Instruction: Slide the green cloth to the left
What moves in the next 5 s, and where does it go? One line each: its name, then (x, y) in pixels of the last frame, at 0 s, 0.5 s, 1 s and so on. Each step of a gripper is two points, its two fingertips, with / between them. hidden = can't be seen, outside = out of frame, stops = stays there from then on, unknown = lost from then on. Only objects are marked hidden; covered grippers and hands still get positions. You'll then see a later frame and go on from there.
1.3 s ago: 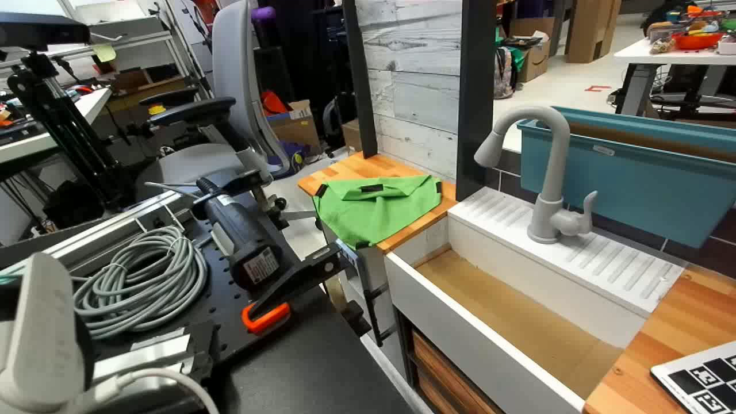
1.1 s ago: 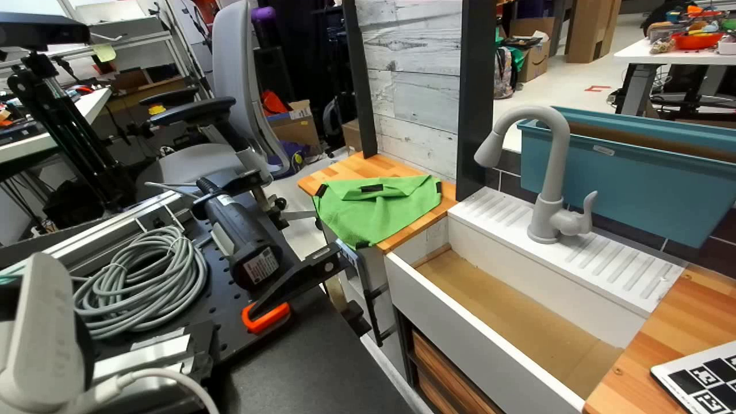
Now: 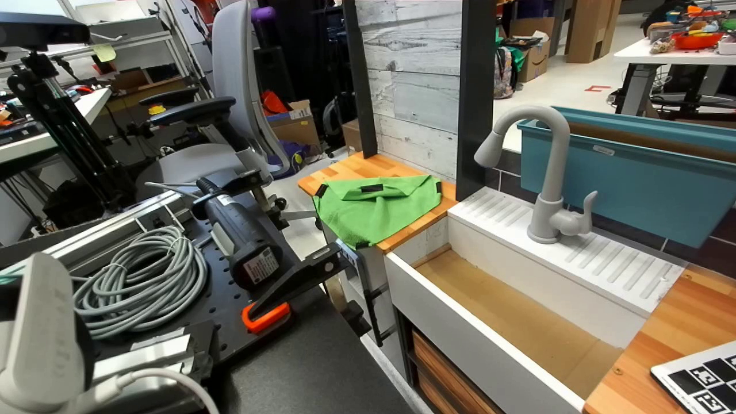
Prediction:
gripper: outside outside outside outside outside (337, 56)/(306, 58) (374, 144)/(344, 134) (375, 187)/(347, 175) (390, 201)/(361, 191) (396, 207)/(367, 198) (397, 207)/(366, 201)

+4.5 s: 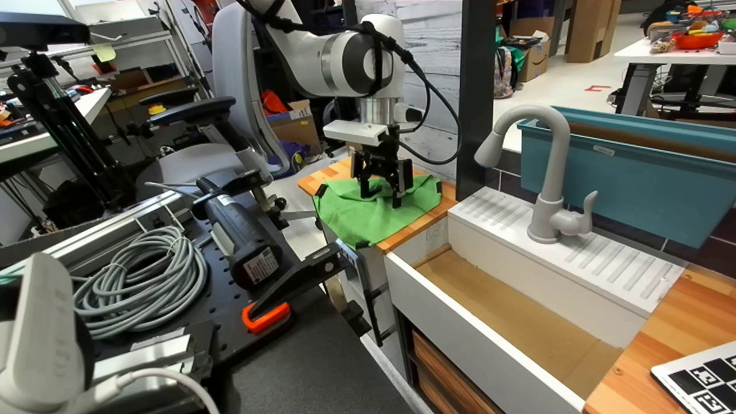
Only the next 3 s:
green cloth: (373, 207) (372, 206) (369, 201) (361, 193) (353, 184) stops
gripper: (396, 206)/(366, 198) (397, 207)/(366, 201) (394, 206)/(362, 205) (384, 194)/(353, 196) (377, 185)/(348, 187) (374, 184)/(345, 187) (374, 169)/(345, 171)

